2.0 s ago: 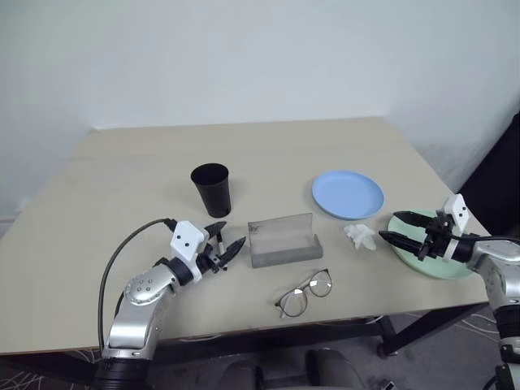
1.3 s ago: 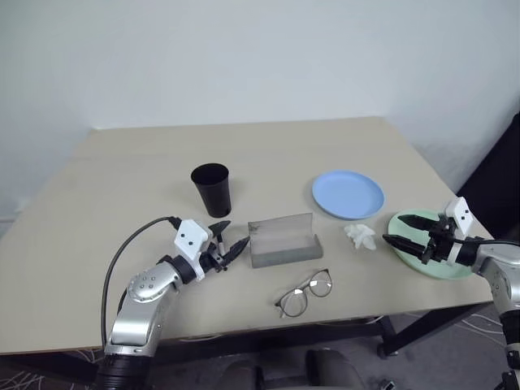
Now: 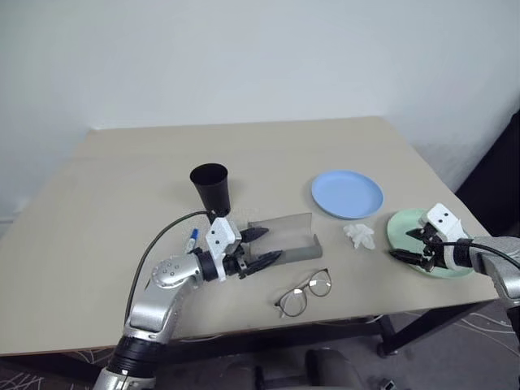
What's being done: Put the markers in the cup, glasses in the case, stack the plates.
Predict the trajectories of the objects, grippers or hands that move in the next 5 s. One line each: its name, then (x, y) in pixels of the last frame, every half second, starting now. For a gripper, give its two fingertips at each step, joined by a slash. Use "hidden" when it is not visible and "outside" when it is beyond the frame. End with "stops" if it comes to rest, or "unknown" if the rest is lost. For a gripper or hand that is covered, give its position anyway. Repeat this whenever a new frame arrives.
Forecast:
green plate: (431, 245) (431, 243) (431, 238) (428, 238) (428, 238) (423, 234) (407, 223) (383, 205) (359, 188) (349, 190) (348, 192)
right gripper: (405, 232)/(388, 252) (392, 242)/(389, 247) (395, 243)/(392, 247) (402, 237)/(395, 246) (399, 246)/(392, 256) (402, 247)/(398, 253) (391, 237)/(388, 242) (372, 221)/(369, 227) (352, 206)/(350, 211) (348, 194)/(343, 211) (364, 213)/(360, 231)

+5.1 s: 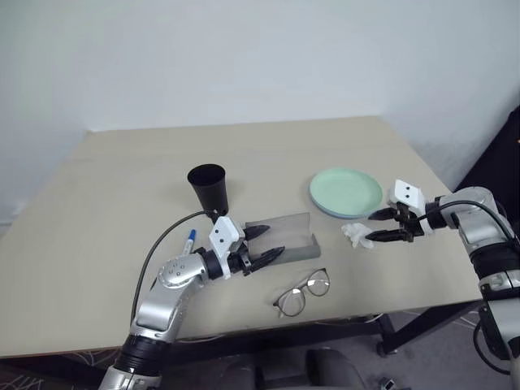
crumpled white tissue: (360, 236) (359, 236) (358, 228) (359, 191) (357, 196) stops
eyeglasses: (305, 292) (305, 292) (305, 292) (305, 292) (305, 292) (305, 292) (305, 292) (305, 292) (307, 293) (309, 283) (301, 239)
left gripper: (270, 227)/(285, 247) (271, 225)/(286, 245) (271, 225)/(286, 245) (271, 224)/(286, 245) (275, 225)/(289, 246) (279, 227)/(292, 247) (294, 262)/(301, 285) (299, 278)/(305, 299) (305, 284)/(310, 298) (310, 277)/(313, 282) (302, 236)/(304, 241)
right gripper: (368, 218)/(365, 236) (364, 225)/(361, 236) (359, 224)/(356, 228) (360, 188)/(358, 192) (356, 198)/(353, 212) (353, 207)/(349, 233) (348, 211)/(345, 239) (346, 219)/(344, 246) (346, 221)/(342, 248) stops

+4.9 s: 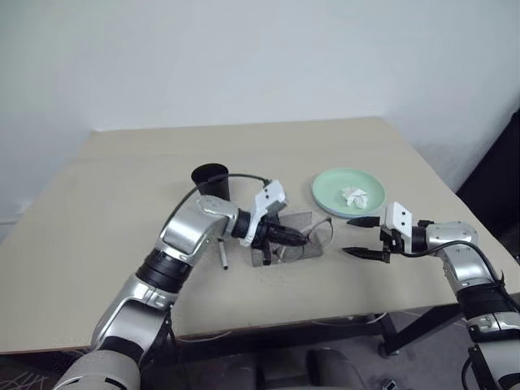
eyeglasses: (305, 240) (285, 238) (288, 245) (286, 250) (286, 250) (286, 250) (286, 250) hidden hidden hidden hidden
gray glasses case: (284, 241) (284, 241) (284, 241) (287, 244) (288, 244) (288, 245) (288, 252) stops
left gripper: (305, 236)/(308, 241) (286, 236)/(288, 241) (288, 245)/(291, 249) (289, 249)/(289, 258) (307, 193)/(310, 210) (285, 202)/(286, 206) (284, 230)/(284, 235) (281, 242)/(283, 247) (221, 211)/(239, 217) (195, 226)/(221, 227) (208, 231)/(232, 233)
right gripper: (346, 223)/(342, 249) (346, 223)/(341, 249) (346, 224)/(342, 250) (345, 226)/(341, 252) (345, 226)/(341, 252) (344, 225)/(340, 250) (342, 219)/(338, 245) (340, 217)/(336, 243) (336, 217)/(332, 244) (324, 218)/(321, 243) (325, 217)/(321, 242)

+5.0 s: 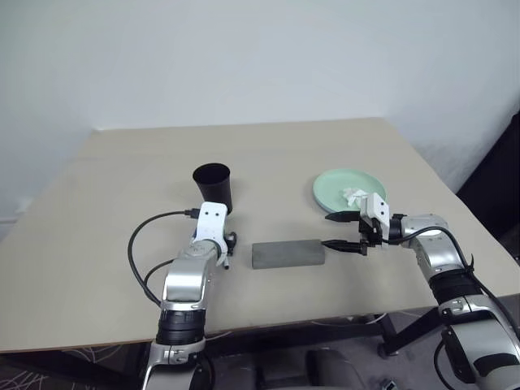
black-capped marker: (223, 249) hidden (245, 175) (212, 145) hidden hidden hidden hidden hidden hidden hidden
blue-capped marker: (189, 253) (189, 253) hidden (189, 253) (189, 253) (189, 253) (189, 253) (189, 253) (205, 244) (234, 194) (207, 126)
left gripper: (209, 232)/(232, 233) (232, 215)/(239, 216) (251, 156)/(258, 158) (202, 122)/(213, 123) (172, 125)/(193, 126) (142, 128)/(174, 129) (140, 179)/(175, 179) (170, 233)/(193, 234) (203, 234)/(211, 236) (236, 185)/(244, 190) (203, 116)/(213, 119)
right gripper: (325, 217)/(321, 242) (325, 219)/(321, 244) (325, 213)/(321, 239) (325, 209)/(320, 234) (327, 208)/(321, 233) (328, 208)/(322, 232) (326, 209)/(321, 233) (325, 210)/(320, 234) (325, 211)/(319, 234) (323, 211)/(317, 234) (323, 207)/(316, 231)

